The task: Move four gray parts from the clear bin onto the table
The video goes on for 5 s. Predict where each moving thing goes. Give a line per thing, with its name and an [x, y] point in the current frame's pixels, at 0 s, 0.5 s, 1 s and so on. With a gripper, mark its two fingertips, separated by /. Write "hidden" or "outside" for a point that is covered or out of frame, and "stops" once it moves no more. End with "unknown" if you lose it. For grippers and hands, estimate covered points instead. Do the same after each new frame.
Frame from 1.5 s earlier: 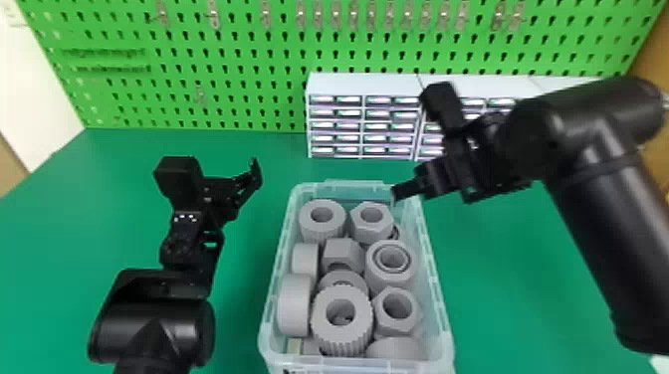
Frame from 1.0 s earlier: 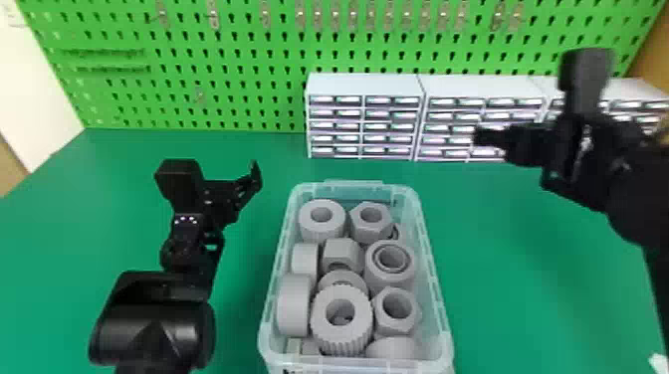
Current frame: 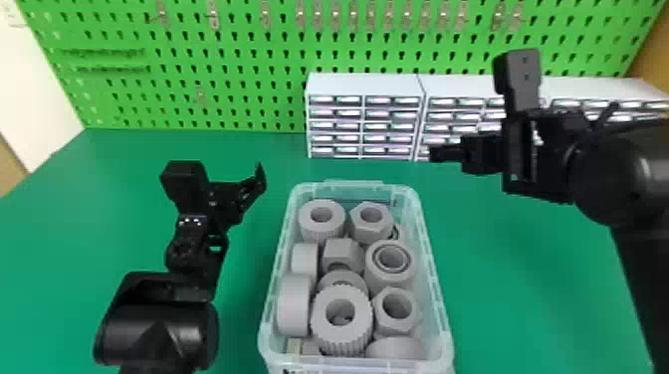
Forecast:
robot's right gripper: [431, 148]/[467, 141] [409, 166]/[442, 158] [396, 187]/[428, 178] [376, 206]/[407, 196] [357, 227]/[387, 215] [350, 246]/[379, 233] [350, 259]/[379, 246] [351, 264]/[380, 251] [358, 271]/[377, 263] [371, 273]/[381, 268] [370, 265]/[379, 261]

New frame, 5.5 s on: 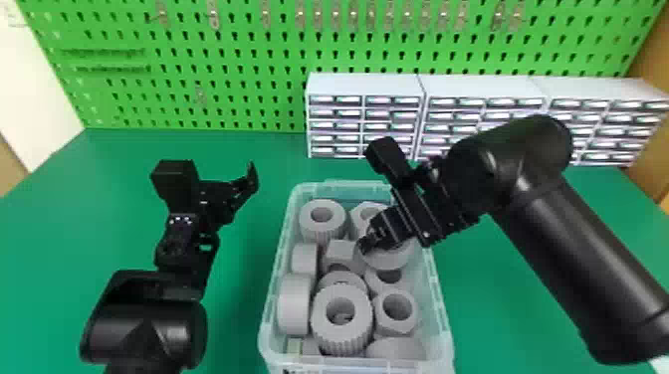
gray round bearing: [386, 243] [383, 225] [405, 206] [443, 188] [494, 184] [528, 200] [538, 229] [535, 273] [527, 283] [523, 286] [520, 290]
robot's left gripper: [200, 161]/[254, 164] [198, 162]/[253, 165] [197, 164]/[251, 167] [197, 166]/[252, 169] [198, 164]/[253, 166] [202, 162]/[257, 165] [205, 165]/[259, 167] [205, 169]/[259, 170] [206, 172]/[259, 173] stops
robot's right gripper: [362, 247]/[372, 243] [357, 228]/[366, 224] [376, 204]/[386, 200] [414, 183]/[425, 181] [466, 181]/[478, 180] [501, 194]/[513, 195] [512, 222]/[524, 223] [508, 265]/[520, 266] [501, 277]/[513, 278] [497, 280]/[509, 281] [494, 285]/[505, 286]

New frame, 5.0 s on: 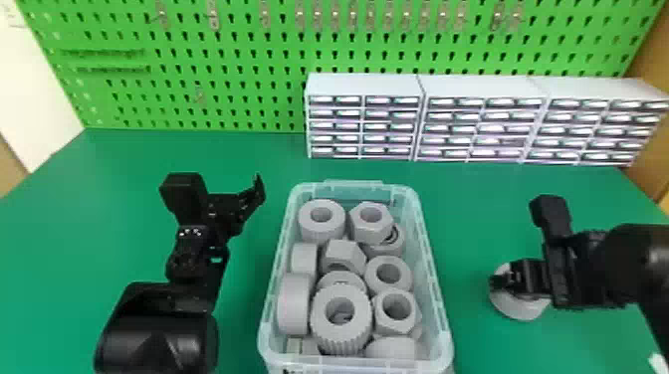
robot's right gripper: [494, 285]/[505, 286] [493, 288]/[505, 289] [489, 288]/[510, 289] [482, 276]/[504, 277] [476, 248]/[507, 248] [462, 216]/[505, 215] [433, 196]/[475, 190] [417, 181]/[459, 173] [401, 175]/[441, 166] [387, 179]/[426, 169] [380, 185]/[418, 175]

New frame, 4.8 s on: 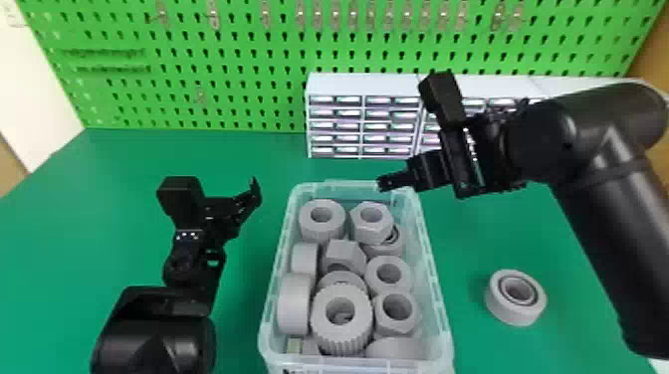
robot's left gripper: [203, 180]/[256, 179] [202, 179]/[255, 179] [203, 178]/[256, 177] [206, 177]/[259, 177] [208, 176]/[261, 177] [211, 174]/[264, 175] [212, 172]/[265, 173] [212, 170]/[265, 171] stops
robot's right gripper: [380, 183]/[419, 173] [372, 188]/[410, 177] [366, 195]/[401, 183] [363, 204]/[396, 189] [358, 213]/[389, 196] [355, 217]/[386, 198] [352, 225]/[381, 204] [350, 231]/[378, 208] [348, 235]/[374, 208] [349, 238]/[374, 211] [352, 238]/[369, 221]

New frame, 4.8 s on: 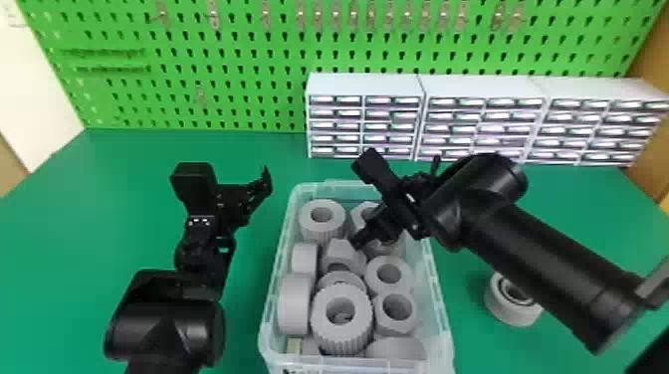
gray hex nut: [372, 223] [375, 223] [378, 223] [378, 220] [367, 204] [363, 186] [374, 169] [395, 157] [419, 152] [445, 151] [469, 159]
robot's left gripper: [214, 167]/[267, 168] [214, 167]/[267, 168] [214, 167]/[267, 168] [213, 168]/[266, 169] [213, 168]/[266, 169] [207, 174]/[260, 174] [205, 175]/[258, 175] [206, 177]/[259, 177] [206, 180]/[259, 180] stops
robot's right gripper: [350, 239]/[373, 215] [359, 235]/[366, 229] [361, 235]/[367, 229] [360, 227]/[367, 221] [347, 211]/[354, 205] [343, 193]/[350, 186] [353, 171]/[361, 165] [375, 155]/[384, 150] [399, 148]/[409, 146] [426, 144]/[437, 143] [452, 150]/[463, 150]

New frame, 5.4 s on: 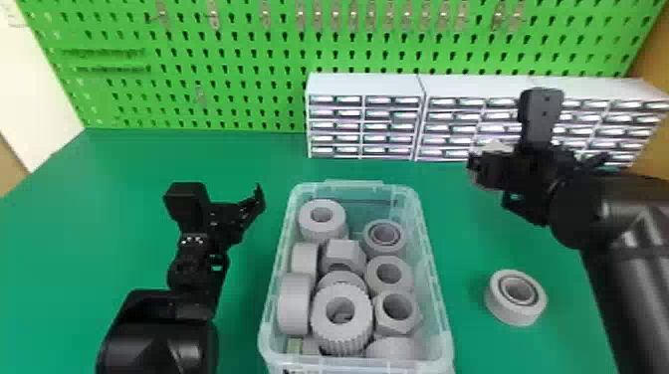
gray hex nut: [491, 167] [500, 186] [508, 205] [517, 225] [528, 247] [536, 264] [541, 270] [548, 276] stops
robot's right gripper: [475, 156]/[487, 157] [490, 171]/[502, 173] [492, 191]/[504, 193] [499, 213]/[511, 215] [513, 238]/[525, 240] [521, 257]/[533, 259] [525, 261]/[538, 263] [515, 267]/[546, 272] [510, 256]/[544, 261] [501, 238]/[533, 242] [488, 208]/[521, 210]

